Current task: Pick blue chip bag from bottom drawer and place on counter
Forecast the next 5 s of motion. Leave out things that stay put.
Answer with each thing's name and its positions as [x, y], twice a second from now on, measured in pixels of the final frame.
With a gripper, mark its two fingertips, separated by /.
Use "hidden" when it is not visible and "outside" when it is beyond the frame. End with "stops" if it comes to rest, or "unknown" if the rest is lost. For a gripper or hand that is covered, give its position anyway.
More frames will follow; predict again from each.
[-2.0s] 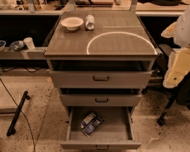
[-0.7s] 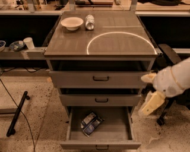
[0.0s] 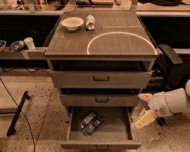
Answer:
white gripper with yellow fingers: [139, 96]/[134, 126] [135, 99]/[128, 131] [131, 102]/[121, 135] [122, 105]/[110, 139] [121, 104]/[108, 137] [118, 106]/[107, 137] [115, 111]/[106, 140] [117, 108]/[107, 133] [116, 108]/[106, 133] [105, 112]/[99, 138] [97, 117]/[93, 142]

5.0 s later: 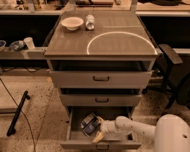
white gripper with yellow fingers: [97, 117]/[93, 142] [94, 119]/[91, 141] [92, 122]/[90, 141] [90, 123]/[89, 140] [92, 119]/[88, 140] [93, 116]/[89, 140] [94, 115]/[90, 140] [94, 112]/[91, 138] [96, 110]/[93, 137] [98, 109]/[96, 135] [99, 107]/[97, 131]

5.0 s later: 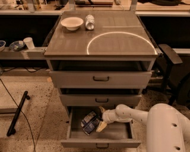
blue chip bag: [91, 123] [91, 123] [91, 123] [91, 123] [91, 123] [91, 123] [91, 123] [90, 123] [90, 123] [91, 124] [95, 126]
white gripper with yellow fingers: [99, 107]/[97, 131] [100, 108]/[97, 132] [101, 109]/[98, 131] [101, 111]/[98, 130] [101, 112]/[99, 129] [101, 115]/[100, 127] [102, 116]/[100, 127] [101, 118]/[100, 123] [100, 120]/[100, 123] [101, 122]/[101, 124] [105, 125]/[105, 127]

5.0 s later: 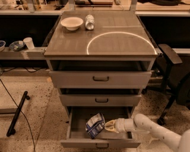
blue chip bag: [95, 126] [98, 133] [100, 137] [102, 134] [105, 125] [109, 118] [112, 111] [114, 102] [113, 102] [111, 99] [106, 83]
white gripper with yellow fingers: [105, 125]/[105, 127] [108, 127]/[108, 129] [109, 129]/[109, 131] [111, 127]/[111, 129] [116, 118]/[116, 121] [120, 111]/[120, 114] [124, 104]/[123, 107] [126, 93]/[125, 96] [124, 91]/[124, 95] [122, 89]/[122, 92] [117, 72]/[117, 75]

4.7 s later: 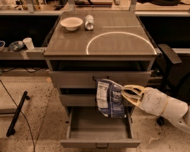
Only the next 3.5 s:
blue chip bag: [110, 98] [104, 76] [103, 63] [104, 55] [101, 46] [99, 37] [101, 27] [116, 23]
white gripper with yellow fingers: [122, 88]/[121, 91] [115, 64]/[114, 67] [112, 50]/[111, 53] [111, 41]/[110, 44] [109, 32]/[108, 36] [107, 23]/[107, 26] [108, 11]/[107, 14] [121, 5]/[120, 8]

